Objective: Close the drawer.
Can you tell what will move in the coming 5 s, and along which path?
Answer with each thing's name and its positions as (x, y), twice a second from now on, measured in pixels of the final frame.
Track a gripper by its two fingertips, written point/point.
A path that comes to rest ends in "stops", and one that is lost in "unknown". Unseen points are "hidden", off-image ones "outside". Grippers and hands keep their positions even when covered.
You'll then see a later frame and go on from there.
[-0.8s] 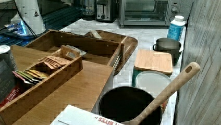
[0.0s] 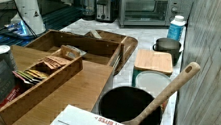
wooden drawer: (77, 49) (77, 49) (77, 49) (77, 49) (77, 49) (77, 49) (77, 49) (76, 50) (75, 51) (71, 54) (68, 57)
black robot gripper: outside outside (111, 13)/(113, 11) (110, 19)/(112, 18) (108, 25)/(110, 24) (105, 31)/(107, 30) (103, 37)/(104, 36) (98, 39)/(100, 38) (94, 42)/(96, 41) (90, 44)/(92, 43) (86, 47)/(87, 46)

